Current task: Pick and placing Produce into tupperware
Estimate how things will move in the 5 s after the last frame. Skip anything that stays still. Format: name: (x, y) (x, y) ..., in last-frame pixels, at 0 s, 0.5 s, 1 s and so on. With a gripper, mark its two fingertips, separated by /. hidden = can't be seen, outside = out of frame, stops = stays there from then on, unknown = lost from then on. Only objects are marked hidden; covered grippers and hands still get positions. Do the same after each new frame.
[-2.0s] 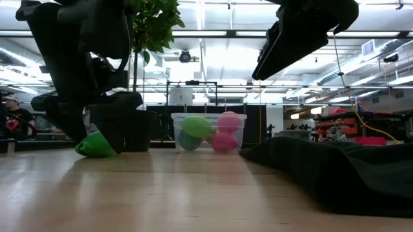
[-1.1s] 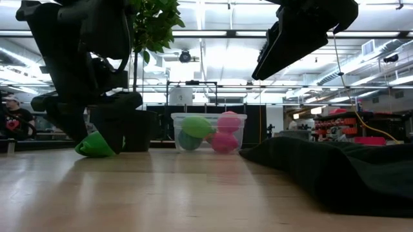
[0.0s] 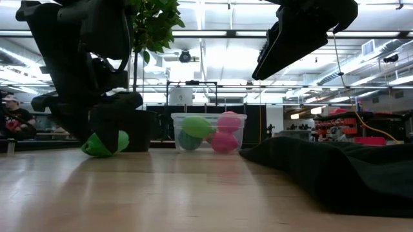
green toy vegetable: (105, 143) (136, 120) (166, 98) (194, 77) (209, 67) (214, 70) (214, 86) (210, 93) (208, 104) (206, 119) (206, 121)
robot's left gripper: (94, 148)/(115, 152) (98, 146)/(118, 149) (140, 136)/(159, 133) (189, 82)/(207, 76) (199, 76)/(216, 74) (209, 74)/(224, 74) (204, 88)/(216, 98) (201, 97)/(210, 108) (197, 97)/(210, 110) (208, 88)/(222, 99) (202, 55)/(219, 58)
robot's right gripper: (259, 79)/(255, 80) (259, 79)/(255, 80) (259, 79)/(255, 80) (259, 79)/(255, 80) (259, 79)/(255, 80) (259, 79)/(255, 80) (258, 78)/(254, 79) (258, 78)/(254, 79) (258, 78)/(254, 79) (258, 78)/(254, 79) (267, 82)/(261, 82)

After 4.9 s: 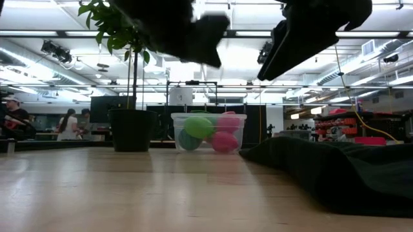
robot's left gripper: (202, 62)/(219, 67) outside outside outside outside outside (123, 25)/(119, 21) (122, 35)/(118, 31) (115, 15)/(111, 12) (103, 7)/(100, 4) (98, 6)/(95, 3)
robot's right gripper: (266, 80)/(260, 80) (281, 109)/(276, 104) (280, 110)/(278, 107) (276, 107)/(276, 106) (270, 102)/(272, 104) (265, 98)/(267, 101) (262, 95)/(266, 101) (262, 93)/(268, 100) stops

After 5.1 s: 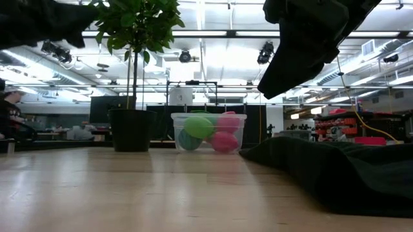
robot's left gripper: (99, 11)/(97, 9) (102, 25)/(100, 23) (103, 36)/(101, 35) (104, 45)/(102, 43) (104, 47)/(102, 46) stops
robot's right gripper: (260, 92)/(266, 98) (259, 91)/(266, 97) (259, 91)/(265, 97) (249, 85)/(254, 86) (276, 48)/(276, 48) outside (314, 21)/(314, 21) outside outside outside (334, 13)/(334, 13)

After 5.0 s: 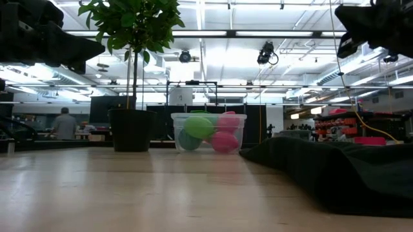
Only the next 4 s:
robot's right gripper: (334, 13)/(334, 13) (325, 44)/(325, 44) (321, 60)/(321, 60) (320, 63)/(319, 63) stops

